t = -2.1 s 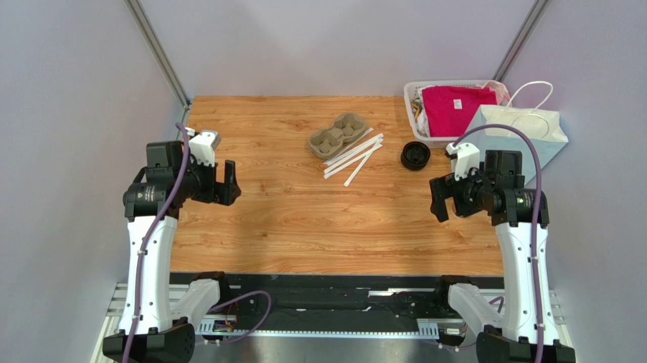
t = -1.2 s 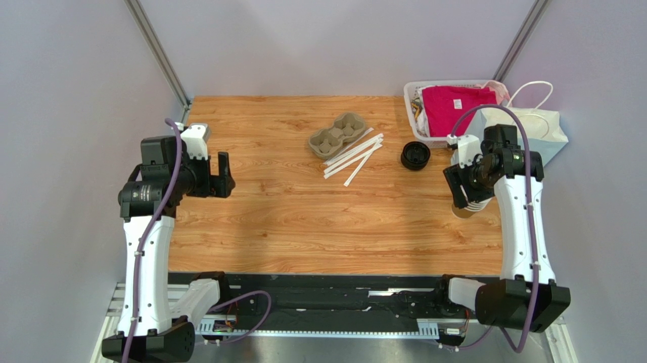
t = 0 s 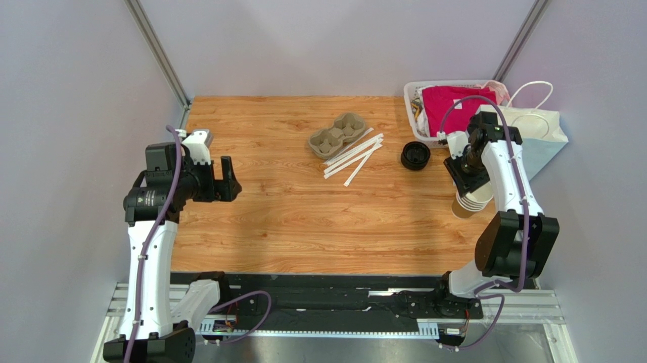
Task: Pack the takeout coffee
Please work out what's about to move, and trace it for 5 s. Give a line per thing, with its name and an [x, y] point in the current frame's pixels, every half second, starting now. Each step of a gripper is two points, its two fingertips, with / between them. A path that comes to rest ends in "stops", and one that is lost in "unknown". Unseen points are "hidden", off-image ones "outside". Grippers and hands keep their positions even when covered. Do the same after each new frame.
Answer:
brown paper cup: [476, 196] [474, 196] [466, 206] [463, 211] [463, 212] [463, 214] [463, 214] [464, 215] [466, 217] stops
stack of paper cups: [470, 202] [469, 202] [457, 211] [454, 216] [454, 217] [453, 218] [453, 218] [454, 220] [457, 225] stops
robot's left gripper: [211, 187]/[240, 187] [224, 187]/[250, 187] [311, 178]/[327, 180] [410, 196]/[419, 193] [435, 202]/[444, 198] [438, 211]/[448, 208] [440, 209]/[451, 205] stops
robot's right gripper: [462, 195]/[470, 192] [465, 194]/[465, 194] [459, 201]/[459, 201] [454, 210]/[454, 210] [454, 211]/[454, 211] [453, 211]/[453, 211] [453, 211]/[453, 211] [453, 212]/[453, 212] [454, 213]/[454, 213] [459, 212]/[459, 212] [461, 209]/[461, 209]

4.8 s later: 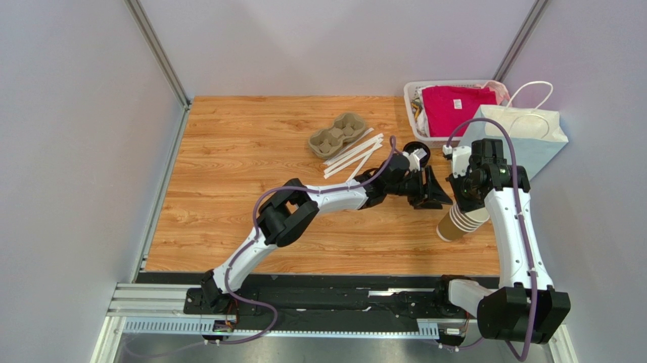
brown paper cup: [470, 216] [470, 216] [472, 213] [477, 203] [472, 174] [401, 175] hidden hidden [325, 211] stops
robot's left gripper: [443, 208]/[453, 203] [448, 207]/[460, 201] [449, 209]/[461, 203] [445, 213]/[458, 207] [422, 210]/[439, 201] [309, 173]/[325, 175] [224, 164]/[241, 154] [226, 171]/[242, 164] [225, 172]/[242, 165] [233, 155]/[255, 159] [245, 149]/[266, 155]
robot's right gripper: [461, 209]/[461, 209] [461, 209]/[461, 209] [464, 203]/[464, 203] [472, 203]/[472, 203] [474, 170]/[474, 170] [401, 176]/[401, 176] [336, 199]/[336, 199] [319, 216]/[319, 216] [314, 234]/[320, 211] [373, 165]/[387, 153] [400, 170]/[408, 165]

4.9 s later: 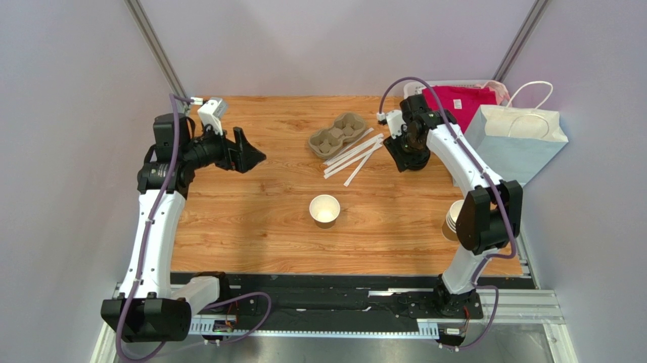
black cup lid: [416, 154] [416, 154] [416, 154] [416, 154] [416, 155] [417, 155] [416, 154] [416, 154] [416, 154] [417, 147] [401, 140]
robot's left gripper: [244, 149]/[265, 156] [254, 151]/[274, 158] [260, 152]/[279, 159] [262, 152]/[280, 158] [264, 150]/[282, 156] [265, 145]/[283, 151] [266, 144]/[284, 149] [268, 142]/[286, 148] [270, 146]/[287, 151] [271, 146]/[288, 151] [265, 136]/[281, 159]
robot's right gripper: [400, 170]/[409, 164] [403, 167]/[409, 163] [404, 161]/[411, 157] [406, 158]/[412, 155] [406, 159]/[411, 156] [408, 161]/[410, 160] [406, 161]/[410, 159] [408, 160]/[410, 159] [409, 159]/[409, 159] [409, 153]/[410, 152] [394, 139]/[394, 139]

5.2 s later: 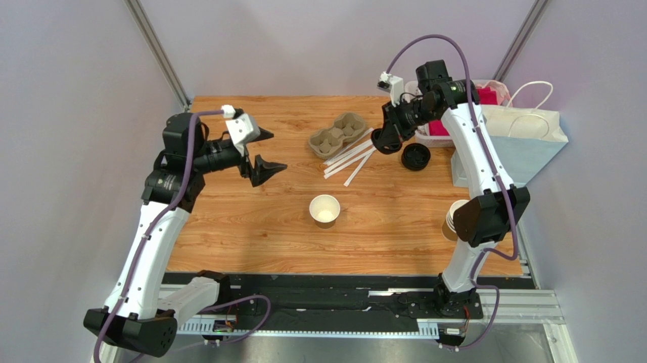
black cup lid: [386, 140] [338, 180] [324, 197] [328, 194] [327, 179] [330, 182] [331, 183] [331, 183] [336, 188] [333, 200] [327, 207]
robot's left gripper: [274, 136]/[287, 166] [315, 165]/[313, 199] [323, 187]/[320, 205] [322, 197]/[322, 197] [324, 184]/[324, 184] [327, 184]/[327, 184] [327, 184]/[327, 184] [327, 185]/[327, 185] [308, 182]/[315, 180] [271, 186]/[283, 187] [280, 202]/[286, 201]
robot's right gripper: [378, 145]/[379, 145] [337, 189]/[337, 189] [324, 205]/[324, 205] [331, 178]/[332, 168] [357, 166]/[365, 151] [345, 178]/[351, 164] [338, 177]/[344, 163] [336, 174]/[339, 167] [341, 173]/[341, 173] [337, 193]/[337, 193] [331, 199]/[331, 199]

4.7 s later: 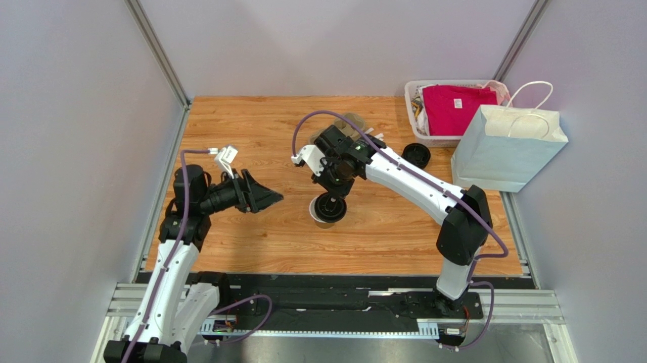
robot's left gripper: [271, 193]/[282, 195] [287, 205]/[290, 205] [295, 205]/[297, 205] [311, 210]/[312, 210] [316, 207]/[317, 207] [315, 206]/[317, 206] [317, 206]/[317, 206] [322, 211]/[322, 211] stops
robot's right gripper: [335, 197]/[335, 197] [329, 197]/[329, 197] [329, 198]/[329, 198] [329, 198]/[329, 197] [328, 201]/[331, 195] [326, 201]/[331, 192] [330, 189]/[333, 186] [323, 213]/[323, 213] stops

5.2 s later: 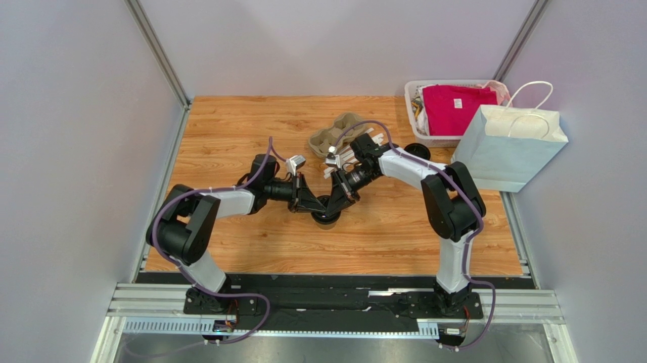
robot's left gripper: [325, 210]/[325, 210] [328, 208]/[328, 208] [329, 215]/[329, 215] [328, 214]/[328, 214] [330, 204]/[330, 204] [330, 190]/[330, 190] [329, 197]/[329, 197] [328, 196]/[329, 196] [311, 173]/[326, 182] [315, 189]/[330, 211] [315, 191]/[330, 213]
robot's right gripper: [326, 214]/[326, 214] [326, 208]/[326, 208] [325, 209]/[325, 209] [325, 208]/[325, 208] [319, 190]/[319, 190] [329, 218]/[329, 218] [328, 221]/[328, 221] [330, 223]/[331, 223] [341, 202]/[344, 202] [357, 193]/[368, 192] [357, 193]/[369, 192]

